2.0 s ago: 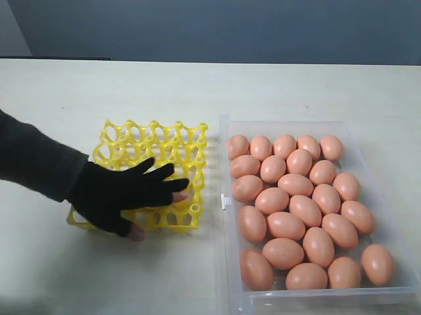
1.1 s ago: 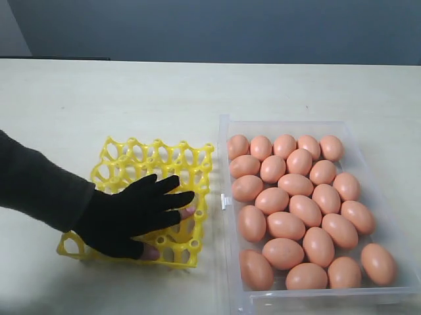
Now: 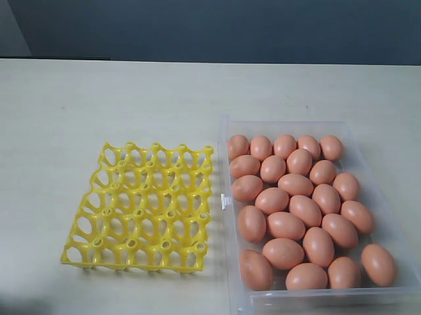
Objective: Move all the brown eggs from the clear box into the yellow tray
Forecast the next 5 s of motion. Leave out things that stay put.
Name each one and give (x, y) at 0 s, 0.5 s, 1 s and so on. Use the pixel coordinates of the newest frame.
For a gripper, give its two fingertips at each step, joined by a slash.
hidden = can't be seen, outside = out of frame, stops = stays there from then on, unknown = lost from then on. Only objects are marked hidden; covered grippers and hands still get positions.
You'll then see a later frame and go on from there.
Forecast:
brown egg: (340, 230) (340, 230) (340, 230) (340, 230) (340, 230) (340, 230) (342, 231) (299, 222) (243, 209) (188, 196) (183, 204)
robot's right gripper: outside (368, 149)/(368, 149) (339, 202)/(339, 202) (331, 211)/(331, 211) (298, 203)/(298, 203) (298, 206)/(323, 195) (330, 230)/(352, 221) (319, 244)/(346, 234) (287, 193)/(315, 188) (169, 196)/(190, 181) (158, 218)/(179, 200)

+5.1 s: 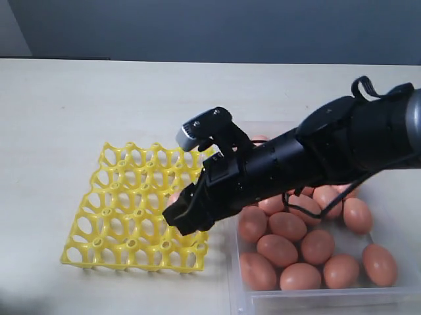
yellow egg tray: (143, 207) (143, 207) (144, 207) (145, 207) (145, 207) (145, 207) (145, 207) (145, 207) (145, 207) (146, 209) (148, 213)
brown egg: (182, 206) (178, 224) (181, 234) (182, 236) (186, 251) (186, 251) (186, 251) (186, 251) (188, 254) (192, 259) (195, 261)
robot's right gripper: (164, 221)/(185, 202) (163, 238)/(182, 217) (166, 248)/(185, 227) (166, 248)/(185, 227) (153, 226)/(173, 204) (173, 225)/(198, 209) (171, 235)/(208, 218) (162, 239)/(199, 224) (167, 247)/(192, 235) (179, 242)/(183, 240) (167, 209)/(170, 208)

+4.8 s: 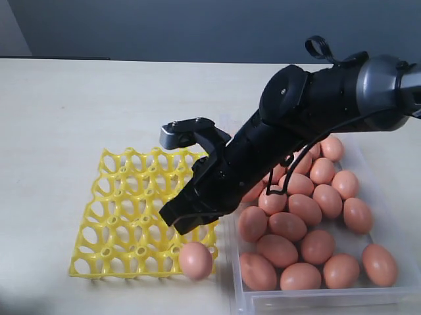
brown egg: (195, 261) (195, 261) (195, 261) (195, 261) (195, 261) (194, 261) (194, 262) (192, 263) (189, 265) (188, 266) (183, 266)
robot's right gripper: (177, 229)/(180, 227) (192, 227)/(195, 225) (199, 240)/(202, 238) (174, 252)/(211, 240) (151, 254)/(197, 247) (156, 277)/(202, 261) (165, 249)/(208, 230) (163, 289)/(208, 264) (167, 282)/(212, 259) (167, 278)/(207, 258) (168, 287)/(212, 269)

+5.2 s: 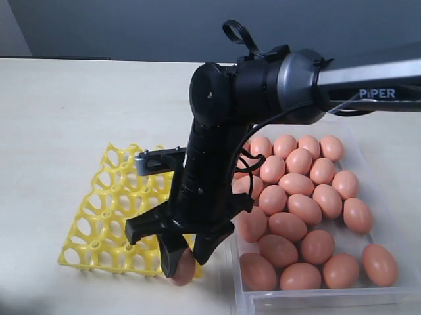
brown egg: (180, 266) (174, 241) (174, 210) (180, 140) (176, 123) (164, 90) (145, 93) (128, 109) (109, 134) (109, 139) (109, 142)
robot's right gripper: (165, 275)/(198, 263) (165, 267)/(197, 255) (156, 221)/(186, 207) (169, 139)/(196, 142) (164, 117)/(189, 128) (155, 90)/(181, 81) (129, 100)/(158, 89) (115, 136)/(142, 125) (102, 152)/(128, 139) (102, 155)/(127, 141) (103, 157)/(127, 143)

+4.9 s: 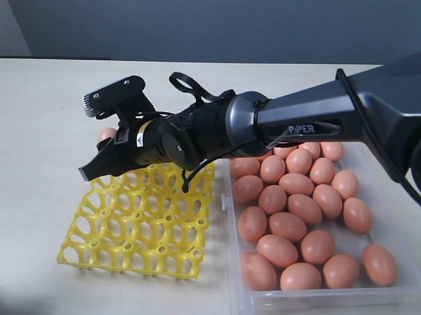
brown egg: (109, 141) (109, 147) (109, 150) stops
robot's right gripper: (103, 157)/(127, 143) (100, 156)/(128, 141) (95, 154)/(129, 135) (134, 93)/(159, 86) (182, 123)/(182, 123) (148, 72)/(148, 72) (151, 59)/(151, 59) (166, 68)/(167, 68) outside outside (243, 42)/(243, 42)

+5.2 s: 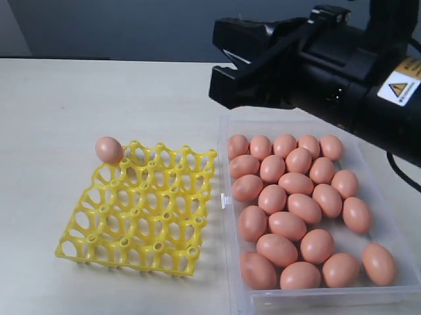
brown egg: (109, 150) (109, 150) (109, 150) (109, 150) (109, 150) (109, 150) (109, 150) (107, 153) (99, 157) (92, 159) (91, 159)
robot's right gripper: (218, 30)/(218, 30) (244, 26)/(244, 26) (291, 25)/(291, 25) (346, 39)/(346, 39) (335, 43)/(335, 43) (148, 128)/(148, 128) (85, 134)/(103, 116) (89, 157)/(113, 137) (97, 166)/(112, 155) (97, 141)/(98, 141) (180, 91)/(181, 90)

